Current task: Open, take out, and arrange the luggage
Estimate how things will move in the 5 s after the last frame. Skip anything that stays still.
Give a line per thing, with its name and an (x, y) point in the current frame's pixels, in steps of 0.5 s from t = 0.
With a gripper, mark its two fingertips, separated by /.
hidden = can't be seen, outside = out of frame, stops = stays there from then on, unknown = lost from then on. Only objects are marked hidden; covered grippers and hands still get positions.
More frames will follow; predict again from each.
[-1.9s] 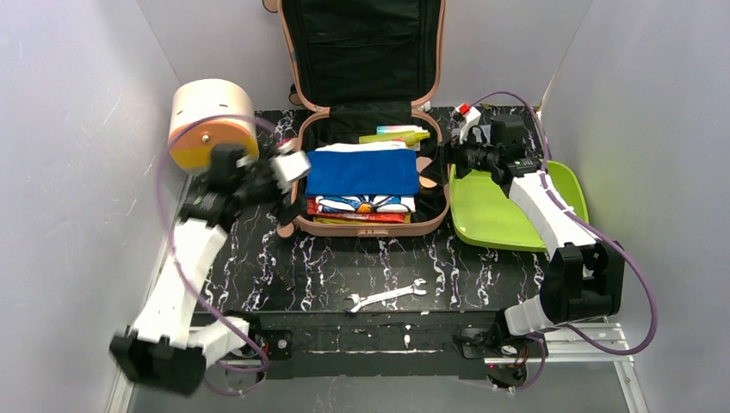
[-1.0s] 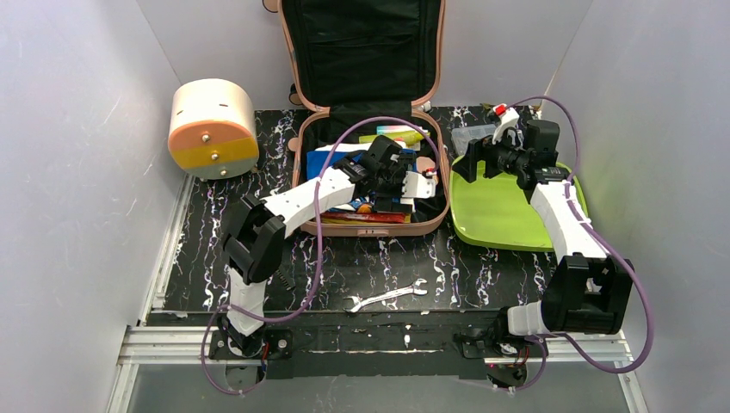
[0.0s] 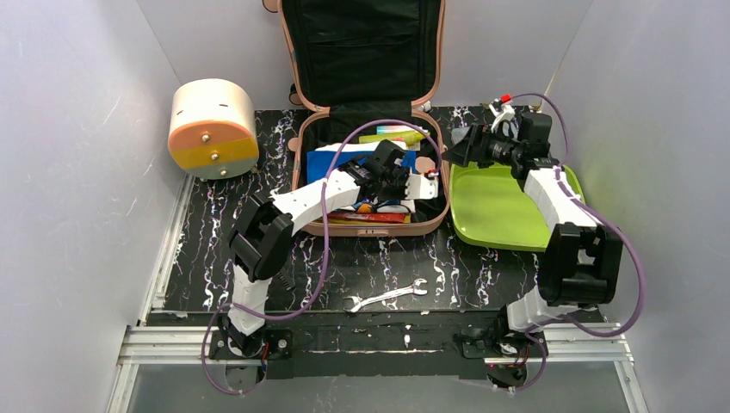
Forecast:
blue folded cloth: (362, 172) (360, 172) (359, 172) (359, 171) (359, 171) (359, 171) (361, 172) (362, 173) (369, 174) (385, 178) (403, 182)
robot's left gripper: (399, 190)/(399, 191) (394, 178)/(394, 179) (388, 165)/(389, 166) (389, 165)/(389, 167) (388, 163)/(389, 164) (388, 162)/(389, 163) (385, 159)/(393, 176) (356, 152)/(373, 180) (241, 197)/(272, 214) (230, 229)/(264, 244) (230, 230)/(264, 242)
robot's right gripper: (442, 155)/(459, 154) (420, 149)/(432, 156) (410, 152)/(421, 163) (404, 148)/(414, 161) (401, 152)/(413, 167) (393, 158)/(404, 173) (390, 156)/(399, 172) (392, 162)/(400, 171) (396, 171)/(396, 171) (423, 179)/(423, 179) (461, 182)/(461, 182)

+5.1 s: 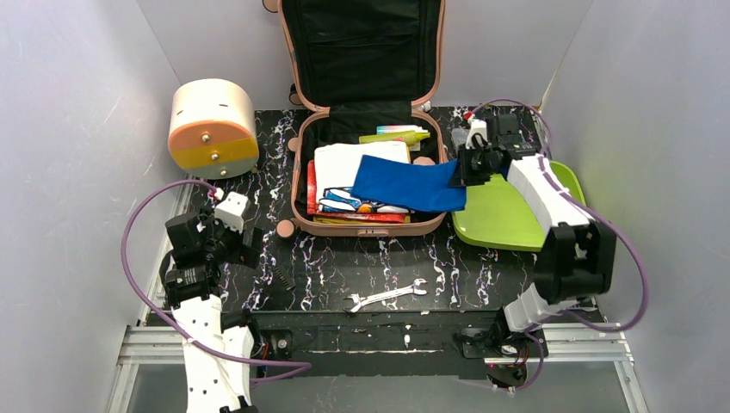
blue folded cloth: (409, 184) (450, 195) (487, 209) (498, 200) (502, 185) (501, 163) (470, 159) (439, 156) (442, 157) (456, 158) (472, 179)
robot's right gripper: (451, 185)/(451, 185) (498, 197)/(498, 197) (519, 210)/(519, 210) (531, 211)/(531, 211) (530, 202)/(530, 202) (518, 146)/(518, 146) (511, 127)/(511, 127) (439, 89)/(439, 89) (452, 140)/(452, 140) (496, 158)/(496, 158) (511, 166)/(511, 166)

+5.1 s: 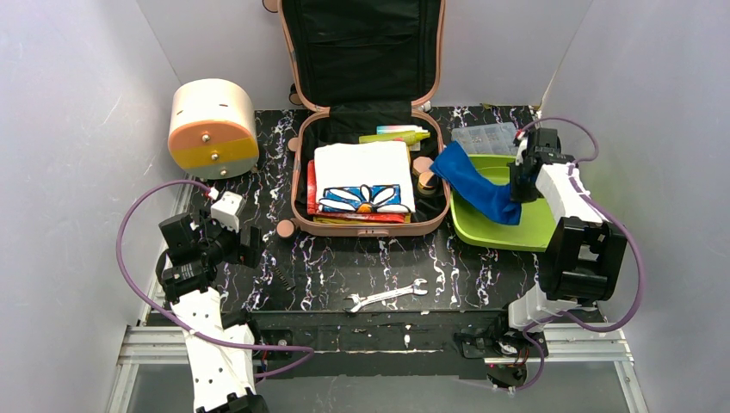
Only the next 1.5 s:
blue folded cloth: (476, 186) (491, 209) (500, 204) (505, 203)
robot's right gripper: (516, 202)/(516, 202) (528, 216)/(528, 216) (541, 194)/(541, 194) (546, 196)/(546, 196)

